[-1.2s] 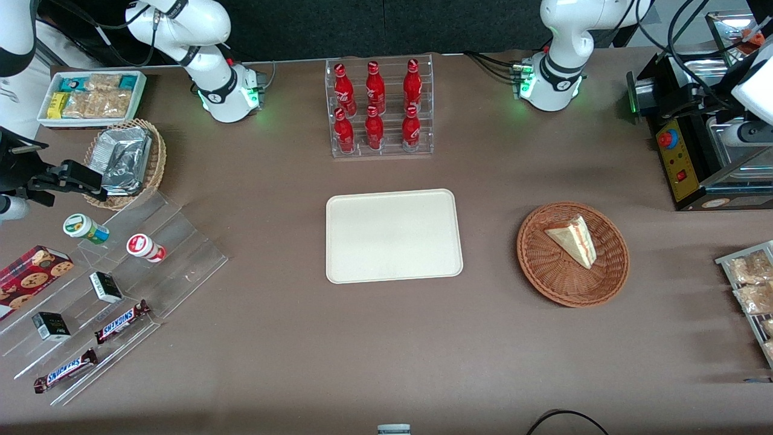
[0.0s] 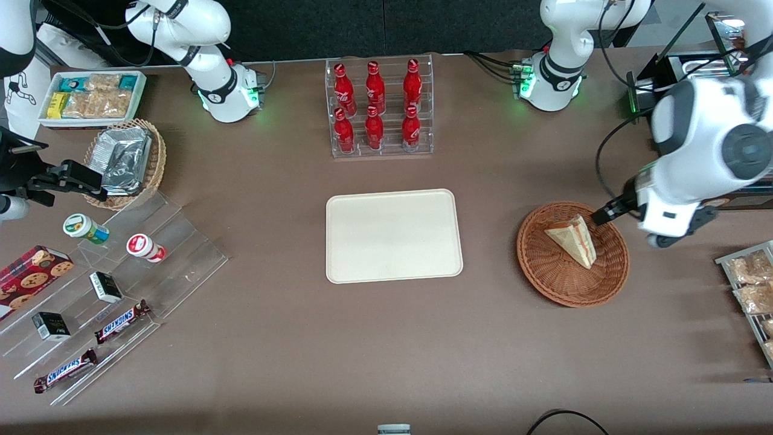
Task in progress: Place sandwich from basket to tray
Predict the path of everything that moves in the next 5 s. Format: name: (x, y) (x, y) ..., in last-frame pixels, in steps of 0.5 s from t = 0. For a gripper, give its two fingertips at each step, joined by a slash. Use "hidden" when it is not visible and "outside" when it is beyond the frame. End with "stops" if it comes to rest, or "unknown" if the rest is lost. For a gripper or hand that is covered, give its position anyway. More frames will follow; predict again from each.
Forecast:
triangular sandwich: (575, 240) (575, 240) (575, 240) (575, 240) (575, 240) (574, 232) (573, 222) (496, 220) (428, 226) (400, 233) (394, 233)
gripper: (595, 217)/(628, 197) (568, 228)/(593, 206) (567, 233)/(590, 211) (561, 240)/(583, 219) (563, 240)/(580, 222) (569, 235)/(576, 228) (569, 210)/(574, 206) (490, 200)/(496, 198) (417, 211)/(422, 209) (396, 220)/(401, 219) (386, 221)/(391, 220)

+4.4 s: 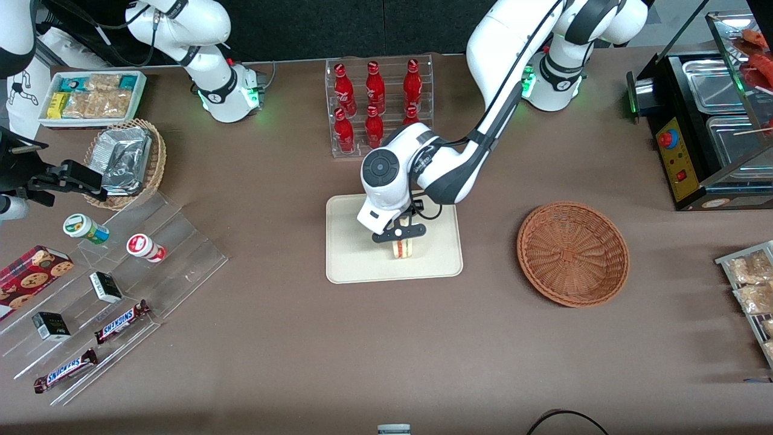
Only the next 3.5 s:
gripper: (398, 220)/(403, 219) (386, 221)/(391, 220) (385, 219)/(392, 218) (377, 218)/(404, 213) (398, 217)/(434, 203) (494, 182)/(537, 164) (586, 162)/(635, 153) (662, 129)/(714, 130)

